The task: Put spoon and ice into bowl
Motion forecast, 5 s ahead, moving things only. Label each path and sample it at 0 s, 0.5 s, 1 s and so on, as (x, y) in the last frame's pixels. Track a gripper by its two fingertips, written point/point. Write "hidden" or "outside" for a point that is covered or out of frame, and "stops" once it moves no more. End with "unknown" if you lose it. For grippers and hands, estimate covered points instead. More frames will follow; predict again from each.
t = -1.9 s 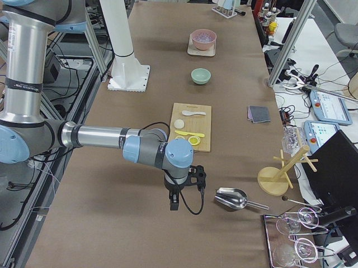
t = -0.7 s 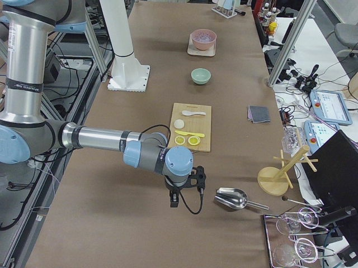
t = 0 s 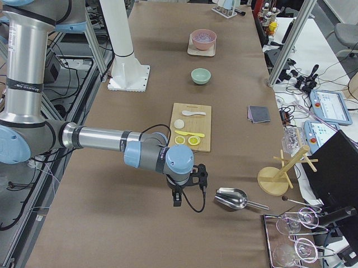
white spoon: (193, 113) (193, 113) (193, 113) (193, 113) (193, 113) (193, 113) (193, 112) (193, 110) (194, 104) (198, 90) (202, 75)
robot's left gripper: outside outside outside outside outside (202, 1)/(200, 4) (201, 3)/(200, 5) (201, 3)/(200, 5) (202, 6)/(201, 9) (203, 15)/(202, 19) (204, 17)/(203, 22)
robot's right gripper: (176, 179)/(176, 200) (178, 172)/(180, 192) (187, 150)/(187, 169) (194, 130)/(193, 148) (199, 113)/(198, 127) (197, 106)/(197, 114) (198, 108)/(199, 114) (197, 111)/(198, 115) (200, 102)/(200, 103) (203, 78)/(202, 78) (207, 70)/(206, 71)

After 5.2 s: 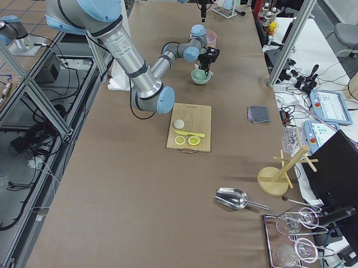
white spoon: (203, 70) (204, 74) (205, 78) (204, 79) stops
robot's left gripper: (204, 18)/(203, 22) (205, 24)/(204, 28) (205, 24)/(203, 29) (208, 24)/(202, 29) (208, 23)/(200, 27) (208, 28)/(200, 31) (212, 32)/(203, 34) (210, 33)/(202, 34) (208, 34)/(201, 35) (207, 36)/(203, 36) (206, 36)/(203, 37)
robot's right gripper: (207, 71)/(207, 71) (208, 72)/(207, 72) (209, 67)/(205, 75) (209, 68)/(205, 79) (210, 74)/(208, 86) (211, 87)/(209, 100) (214, 103)/(211, 116) (216, 113)/(214, 128) stops

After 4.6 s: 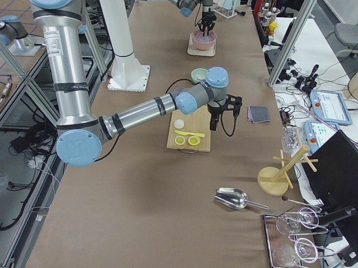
clear ice cube: (205, 37) (207, 36) (205, 42) (201, 54) (198, 64) (199, 69) (199, 74) (200, 78) stops
robot's left gripper: (207, 36)/(203, 37) (207, 36)/(204, 37) (208, 34)/(205, 34) (202, 47)/(199, 48) (200, 65)/(198, 66) (202, 64)/(195, 66) (203, 45)/(196, 50) (208, 26)/(203, 31) (206, 11)/(202, 16) outside/(197, 2) outside
robot's right gripper: (218, 114)/(214, 129) (218, 112)/(215, 128) (217, 114)/(215, 130) (215, 121)/(214, 138) (212, 129)/(211, 145) (209, 135)/(208, 152) (206, 143)/(208, 160) (201, 148)/(205, 166) (201, 152)/(206, 170) (202, 154)/(207, 172) (199, 161)/(204, 180)

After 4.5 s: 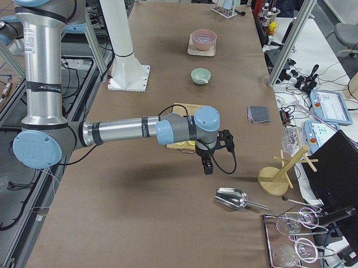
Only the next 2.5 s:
robot's right gripper: (202, 154)/(207, 172) (199, 161)/(204, 180) (196, 164)/(201, 183) (195, 166)/(199, 185) stops

